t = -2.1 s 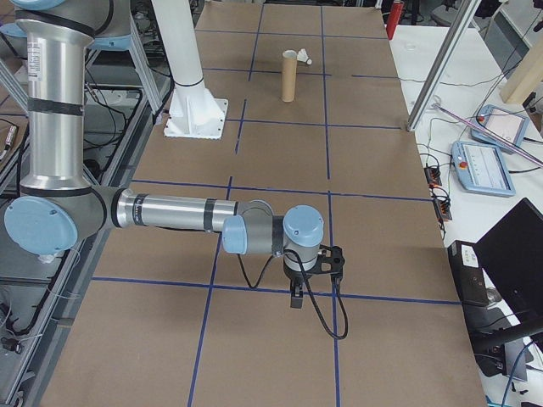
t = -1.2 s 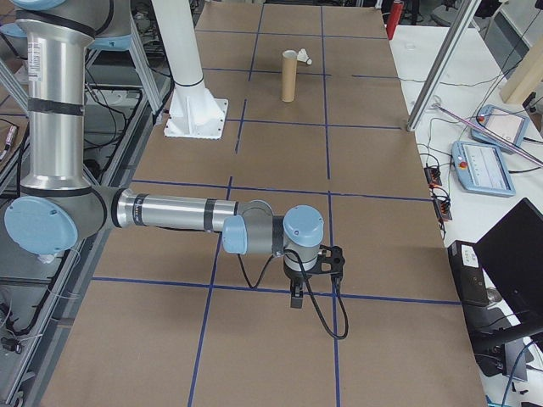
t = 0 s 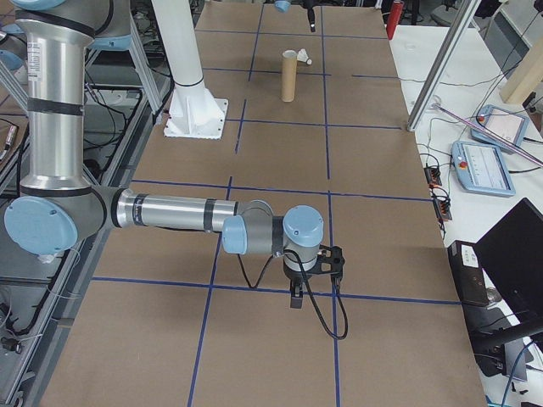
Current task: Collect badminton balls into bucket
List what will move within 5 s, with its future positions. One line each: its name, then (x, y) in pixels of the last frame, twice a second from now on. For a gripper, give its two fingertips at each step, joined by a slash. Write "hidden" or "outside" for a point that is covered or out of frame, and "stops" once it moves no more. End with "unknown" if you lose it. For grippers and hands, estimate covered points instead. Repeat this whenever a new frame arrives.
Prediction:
white shuttlecock: (304, 57) (304, 57) (304, 57) (304, 57) (304, 57) (304, 57) (304, 57) (299, 54) (297, 49) (303, 39) (306, 27)
right gripper: (313, 31)/(312, 29) (310, 39)/(305, 38) (308, 44)/(300, 45) (307, 48)/(300, 48) (307, 52)/(300, 51) (306, 54)/(301, 53) (304, 55)/(302, 53) (300, 53)/(298, 50) (298, 48)/(297, 46) (304, 38)/(304, 35) (307, 25)/(307, 23)

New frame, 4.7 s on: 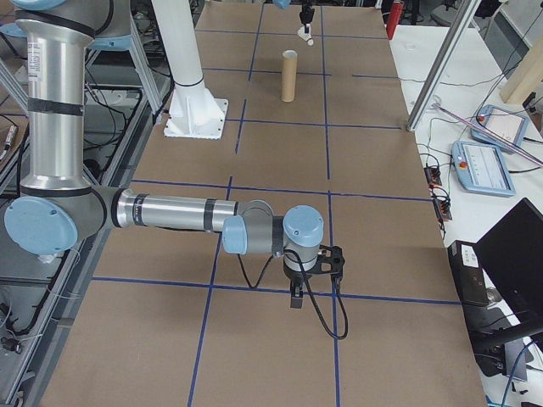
white shuttlecock: (305, 35) (306, 21) (304, 19) (301, 24) (299, 28) (299, 32) (299, 36) (296, 39) (292, 41) (290, 46) (290, 52)
right gripper: (306, 33)/(306, 31) (307, 20)/(307, 17) (305, 18)/(305, 15) (301, 24)/(301, 21) (299, 30)/(299, 26) (298, 34)/(299, 31) (298, 39)/(299, 35) (294, 41)/(296, 38) (290, 43)/(292, 40) (289, 46)/(290, 43) (287, 50)/(289, 47)

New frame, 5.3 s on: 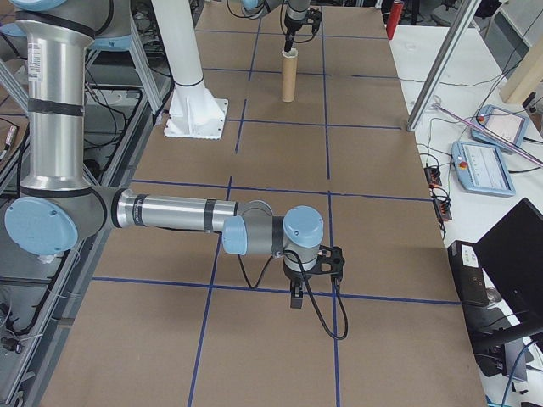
right gripper: (287, 52)/(288, 49) (301, 50)/(302, 48) (315, 49)/(316, 46) (322, 42)/(323, 40) (324, 30)/(324, 27) (325, 18)/(326, 15) outside outside outside outside outside

